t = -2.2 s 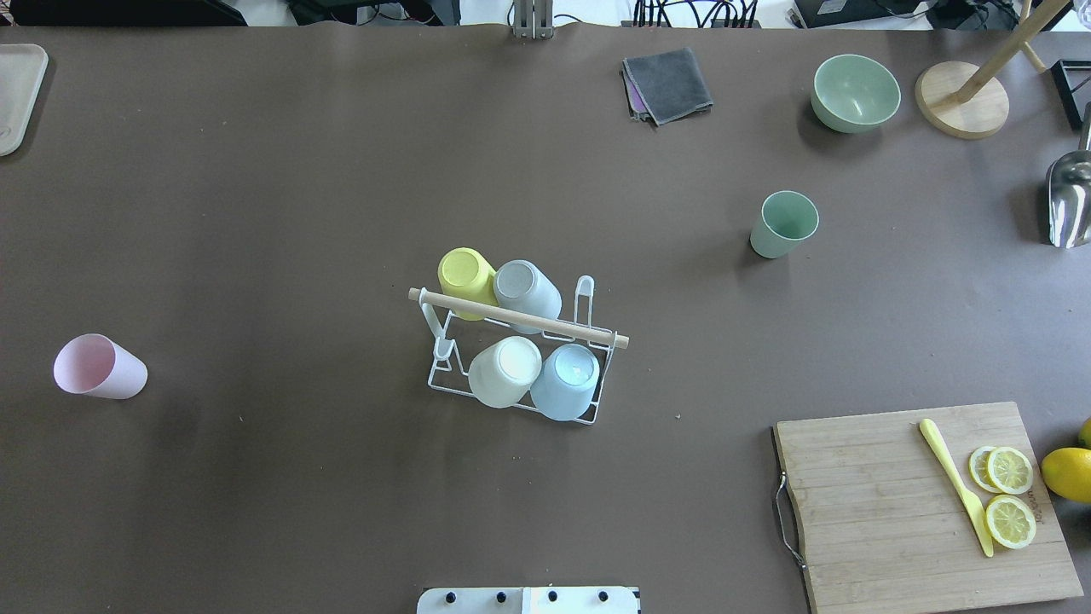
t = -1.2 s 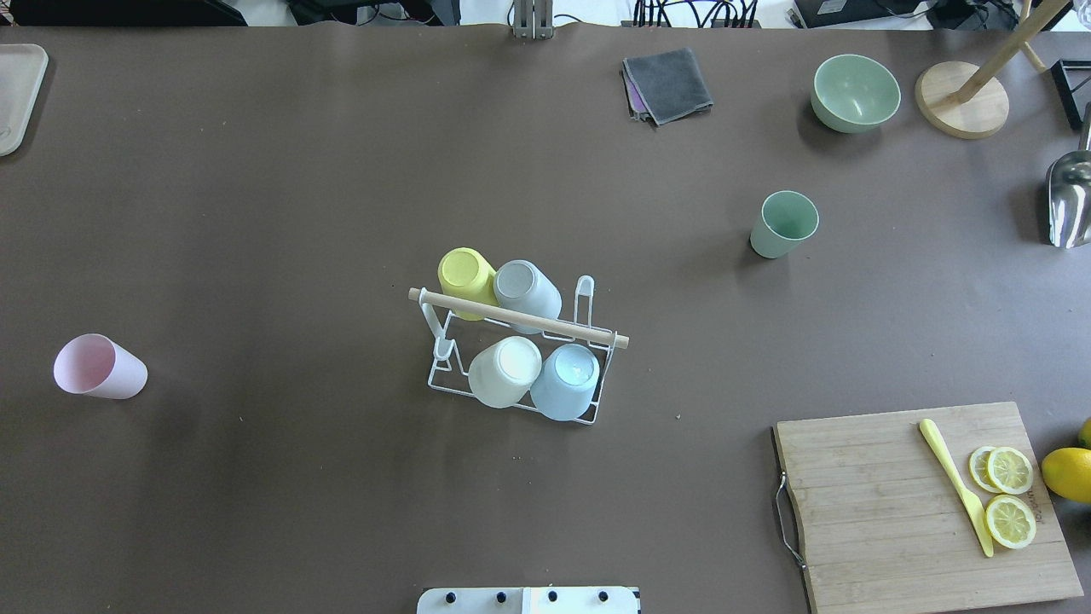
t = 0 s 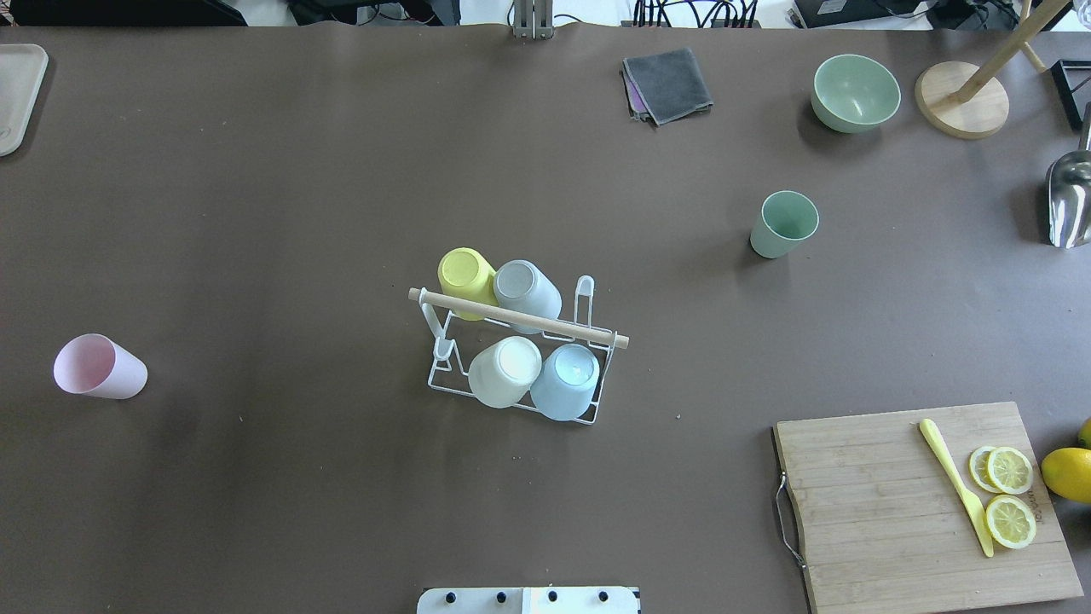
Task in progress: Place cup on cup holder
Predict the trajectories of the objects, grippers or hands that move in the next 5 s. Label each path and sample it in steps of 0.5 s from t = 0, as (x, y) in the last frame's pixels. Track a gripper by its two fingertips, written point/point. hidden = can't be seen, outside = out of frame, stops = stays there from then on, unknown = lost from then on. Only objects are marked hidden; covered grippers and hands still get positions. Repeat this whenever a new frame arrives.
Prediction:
robot's left gripper: outside outside outside outside outside outside/(8, 274) outside/(26, 278) (0, 250)/(54, 291) (61, 271)/(104, 313) (92, 294)/(129, 335) (89, 304)/(127, 344)
robot's right gripper: outside outside outside outside outside outside outside outside (984, 218)/(1047, 204) (917, 164)/(979, 147) (823, 169)/(877, 146)

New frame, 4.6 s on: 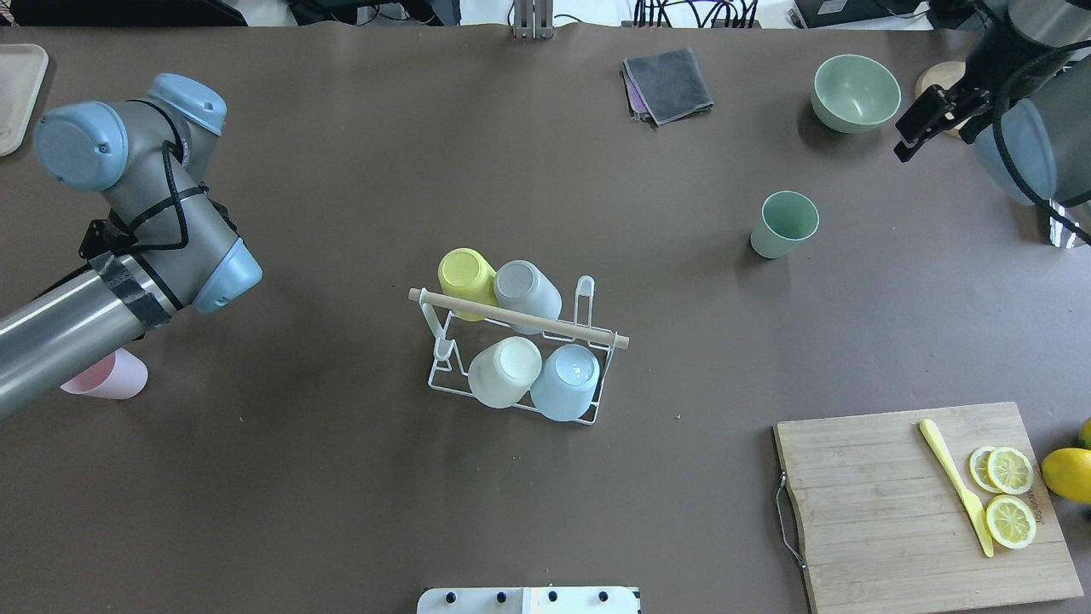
pink cup: (101, 367) (101, 367) (101, 367) (101, 367) (101, 367) (100, 367) (97, 367) (104, 348) (153, 307) (199, 288) (254, 246)
robot's left gripper: (92, 296)/(129, 337) (89, 310)/(129, 348) (81, 327)/(125, 362) (71, 338)/(118, 372) (74, 345)/(119, 380) (70, 348)/(113, 383) (60, 357)/(99, 389) (69, 339)/(104, 368) (129, 287)/(152, 320) (174, 285)/(200, 318) (241, 232)/(269, 271)
robot's right gripper: (899, 158)/(959, 140) (810, 174)/(863, 149) (785, 173)/(836, 149) (754, 155)/(806, 136) (741, 165)/(795, 150) (735, 196)/(792, 181) (750, 200)/(802, 177) (756, 206)/(808, 184) (756, 212)/(807, 190) (748, 220)/(798, 199) (737, 240)/(787, 217)

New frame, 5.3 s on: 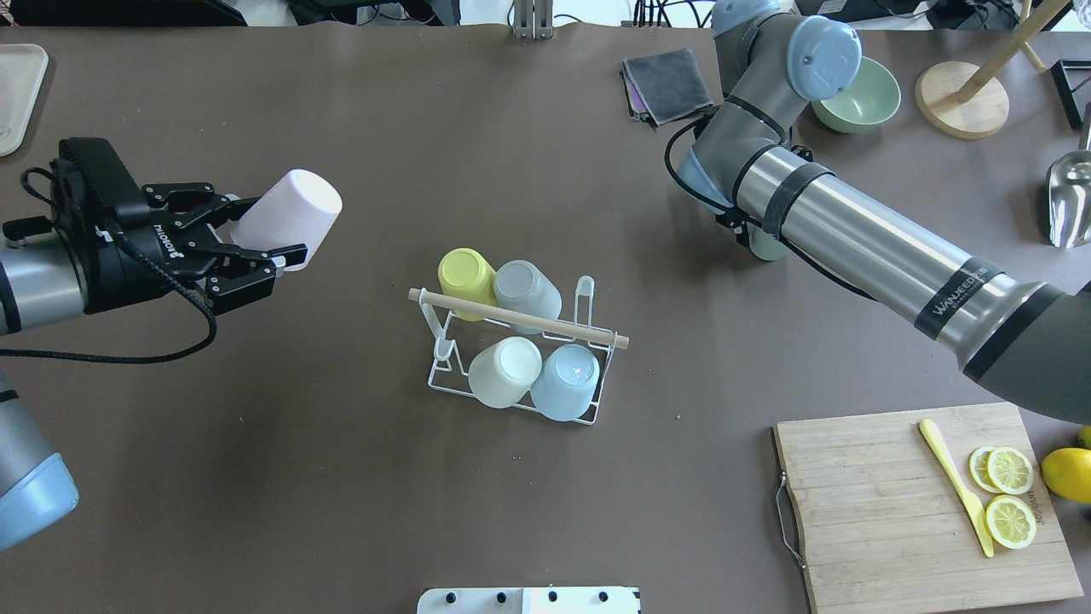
pink cup: (286, 220) (315, 266) (343, 313) (377, 316) (413, 320) (431, 326) (442, 331) (442, 340) (437, 355) stops
mint green cup: (782, 227) (783, 227) (784, 227) (786, 226) (797, 179) (790, 128) (768, 97) (745, 91) (715, 105) (650, 132) (609, 143)
robot's left gripper: (273, 209)/(305, 252) (311, 219)/(351, 257) (333, 310)/(375, 340) (356, 310)/(402, 340) (392, 315)/(438, 345) (411, 320)/(457, 350) (420, 324)/(465, 353) (415, 327)/(469, 362) (400, 321)/(462, 362) (337, 297)/(392, 344) (211, 256)/(260, 294)
robot's right gripper: (745, 245)/(793, 221) (754, 247)/(801, 221) (759, 251)/(807, 225) (765, 251)/(803, 231) (782, 208)/(820, 191) (763, 146)/(799, 129) (741, 119)/(773, 104) (716, 102)/(747, 89) (690, 120)/(719, 103) (623, 141)/(653, 121) (586, 153)/(611, 129)

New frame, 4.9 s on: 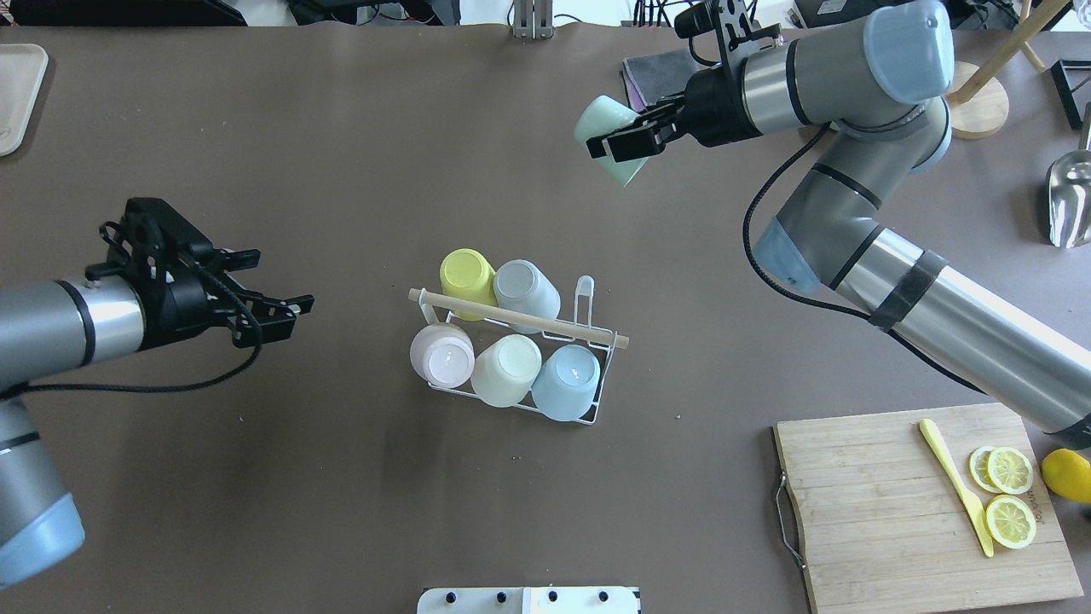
mint green cup: (614, 138) (593, 159) (571, 191) (557, 237) (557, 258) (564, 267) (576, 275) (585, 284) (588, 302) stops
robot's left gripper: (244, 257)/(293, 299) (75, 282)/(137, 298) outside/(2, 295) outside outside outside outside outside outside outside outside
robot's right gripper: (588, 150)/(615, 128) (569, 173)/(588, 141) (548, 207)/(565, 168) (530, 255)/(546, 216) (534, 276)/(549, 235) (538, 284)/(552, 244) (553, 290)/(566, 250) (563, 297)/(576, 254) (571, 290)/(587, 235) (585, 209)/(609, 164) (620, 165)/(656, 135)

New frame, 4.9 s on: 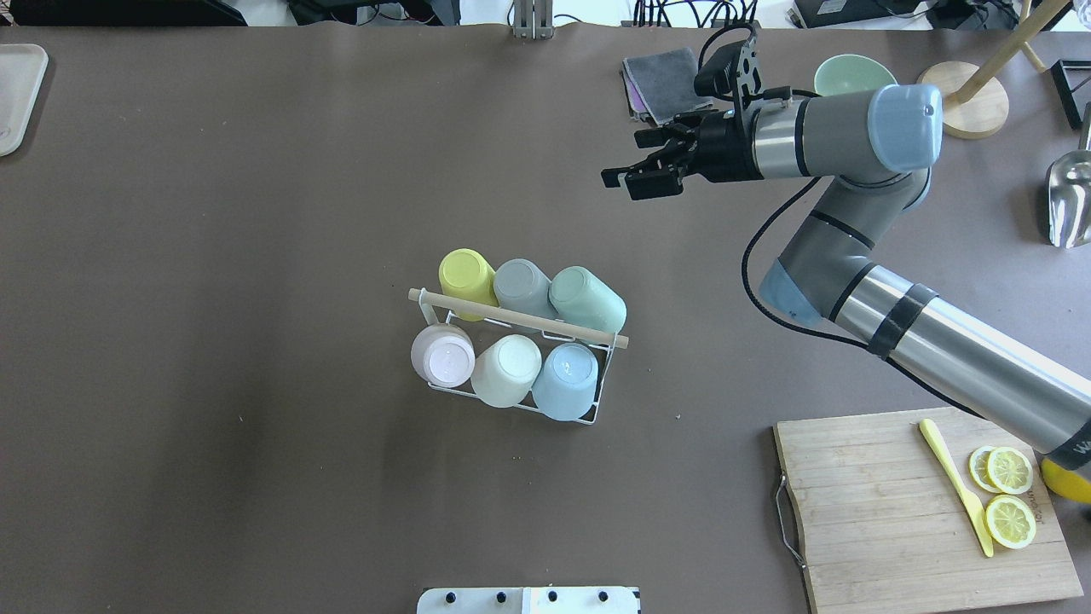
robot's right gripper: (610, 172)/(643, 138) (673, 139)/(722, 120) (764, 151)/(827, 138) (880, 228)/(948, 212) (1072, 255)/outside outside outside stops

